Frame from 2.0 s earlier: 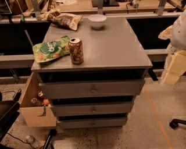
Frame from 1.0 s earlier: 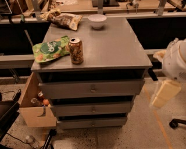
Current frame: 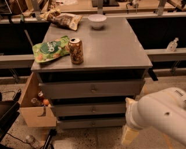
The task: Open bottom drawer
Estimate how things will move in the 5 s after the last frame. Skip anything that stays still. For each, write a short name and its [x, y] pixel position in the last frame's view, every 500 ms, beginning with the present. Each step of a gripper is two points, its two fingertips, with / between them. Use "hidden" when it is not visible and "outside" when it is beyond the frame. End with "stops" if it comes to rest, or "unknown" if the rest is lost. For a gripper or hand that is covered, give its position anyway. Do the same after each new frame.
robot gripper with yellow fingers: [127, 99]/[124, 144] [122, 107]/[122, 148] [119, 114]/[120, 148] [118, 119]/[119, 148] [117, 125]/[119, 148] [115, 129]/[116, 148] [114, 131]/[114, 148] [114, 128]/[114, 148] [113, 125]/[113, 148] [112, 122]/[113, 148] [112, 119]/[114, 148]

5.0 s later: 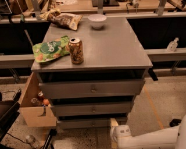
robot gripper with yellow fingers: [112, 119]/[114, 148] [114, 117]/[116, 145] [115, 118]/[118, 144] [116, 118]/[118, 143] [114, 116]/[117, 140] [112, 115]/[116, 139] [111, 117]/[114, 136] [111, 117]/[114, 131] stops

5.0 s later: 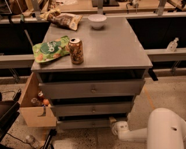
robot gripper with yellow fingers: [111, 117]/[113, 130] [111, 117]/[113, 130] [111, 117]/[113, 130] [111, 117]/[113, 130] [111, 117]/[113, 130] [111, 117]/[113, 133] [111, 117]/[115, 139] [110, 115]/[115, 138] [110, 114]/[115, 139] [109, 117]/[112, 134] [110, 119]/[111, 131]

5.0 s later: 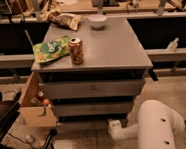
robot gripper with yellow fingers: [110, 119]/[111, 131] [110, 119]/[111, 131] [110, 119]/[111, 131] [110, 119]/[111, 131] [110, 119]/[111, 131] [110, 119]/[112, 133] [110, 119]/[113, 142] [110, 116]/[115, 142] [108, 113]/[114, 142] [108, 115]/[113, 143] [108, 117]/[113, 144]

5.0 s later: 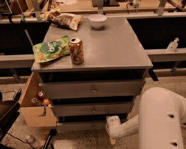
robot gripper with yellow fingers: [108, 117]/[113, 144] [108, 119]/[113, 145] [107, 118]/[112, 144] [106, 119]/[110, 141] [105, 119]/[108, 138] [104, 119]/[107, 135] [104, 120]/[106, 131] [104, 122]/[107, 132] stops

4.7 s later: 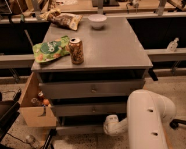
robot gripper with yellow fingers: [105, 123]/[107, 133] [105, 123]/[107, 133] [105, 123]/[107, 133] [105, 123]/[107, 133] [105, 123]/[107, 133] [105, 123]/[107, 133] [105, 123]/[107, 133] [105, 123]/[107, 133] [105, 123]/[107, 135] [105, 121]/[108, 139] [105, 117]/[111, 144]

